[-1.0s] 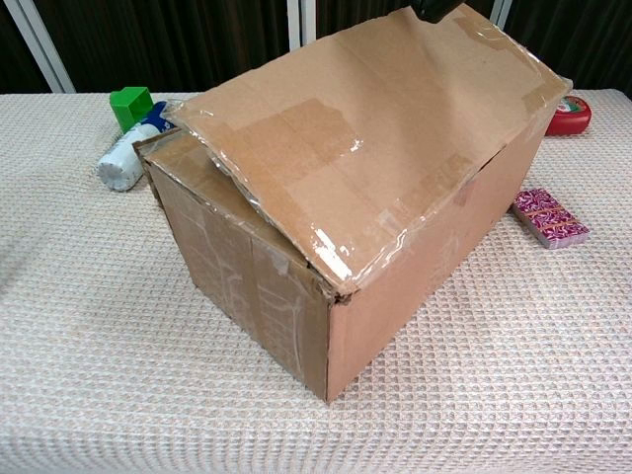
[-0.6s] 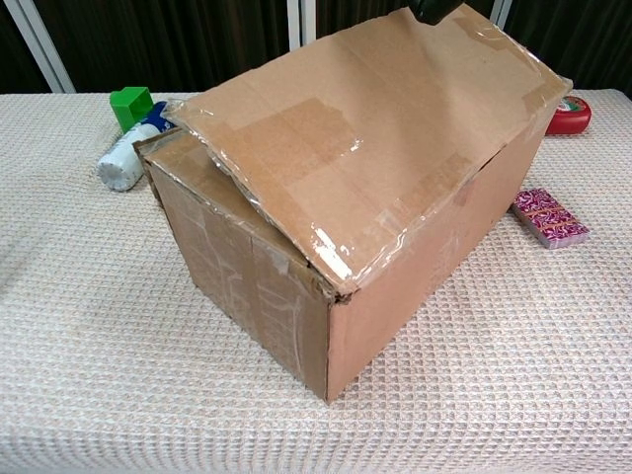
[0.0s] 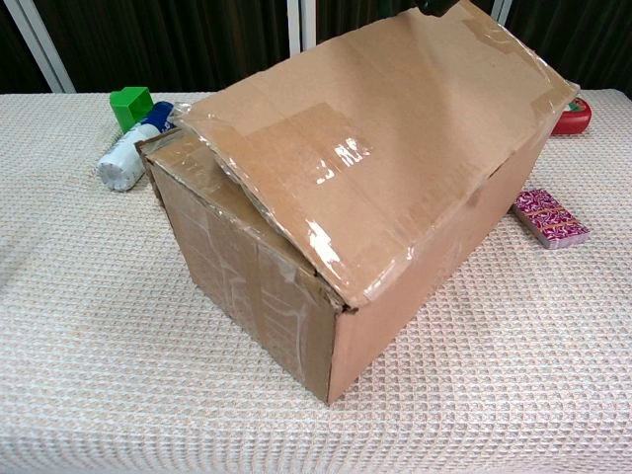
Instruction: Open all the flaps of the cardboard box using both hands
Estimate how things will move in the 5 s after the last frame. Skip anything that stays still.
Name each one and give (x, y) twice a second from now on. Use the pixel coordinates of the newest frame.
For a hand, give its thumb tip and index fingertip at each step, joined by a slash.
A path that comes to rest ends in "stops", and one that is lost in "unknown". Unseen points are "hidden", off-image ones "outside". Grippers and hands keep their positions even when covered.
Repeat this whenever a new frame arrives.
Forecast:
brown cardboard box: (354, 198) (352, 193) (352, 193) (355, 199) (361, 211) (361, 211) (361, 211) (365, 210) (377, 200) (381, 194) (381, 195)
right robot hand: (429, 10)/(387, 13) outside outside outside outside (536, 46)/(492, 6) (440, 115)/(357, 37) (396, 124)/(324, 75) (425, 85)/(373, 52) (454, 53)/(423, 16) outside

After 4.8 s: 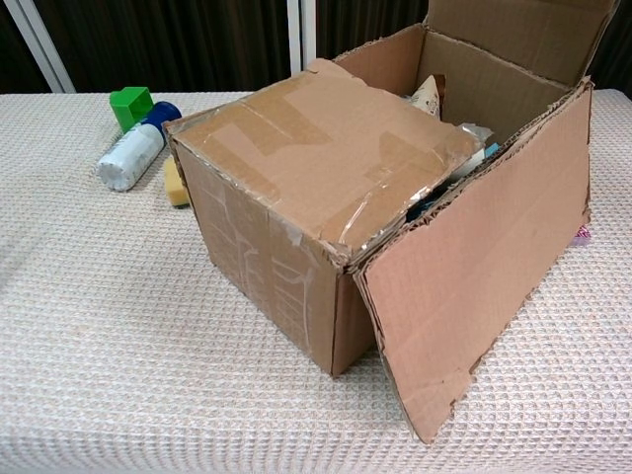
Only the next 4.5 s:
brown cardboard box: (381, 194) (380, 198) (380, 198) (380, 198) (380, 198) (370, 203) (368, 200) (365, 199) (360, 203) (355, 209)
left robot hand: outside outside outside (237, 55)/(279, 27) (369, 63)/(388, 45) (387, 92)/(406, 67) outside outside outside outside

